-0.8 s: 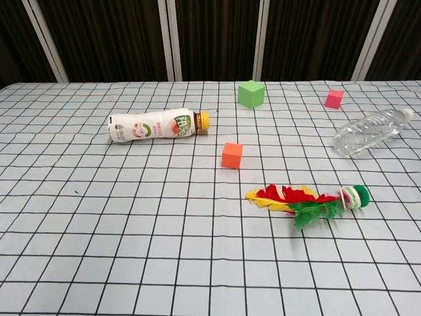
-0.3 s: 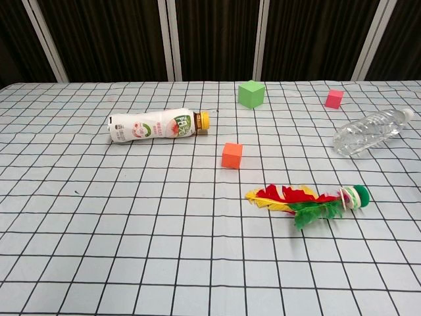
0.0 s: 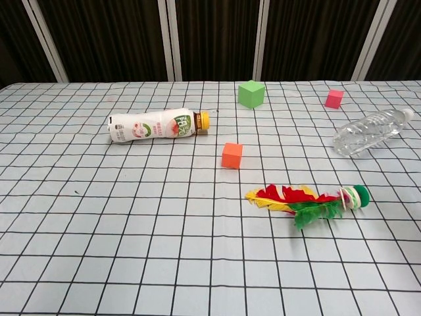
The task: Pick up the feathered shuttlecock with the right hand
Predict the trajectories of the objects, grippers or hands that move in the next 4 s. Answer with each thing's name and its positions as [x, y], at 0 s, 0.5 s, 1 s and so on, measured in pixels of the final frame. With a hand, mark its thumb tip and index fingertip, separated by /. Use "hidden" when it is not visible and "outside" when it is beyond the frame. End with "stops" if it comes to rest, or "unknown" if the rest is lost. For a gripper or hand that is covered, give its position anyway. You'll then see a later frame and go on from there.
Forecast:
colorful feathered shuttlecock: [309, 202] [309, 202] [309, 202] [309, 202] [309, 202] [309, 202] [309, 200] [328, 182] [357, 161]
right robot hand: outside outside [287, 197]/[279, 175] [267, 201]/[262, 183] [264, 193]/[260, 176] [266, 193]/[264, 180] [268, 188]/[269, 183] [307, 156]/[308, 150] [362, 118]/[363, 111]

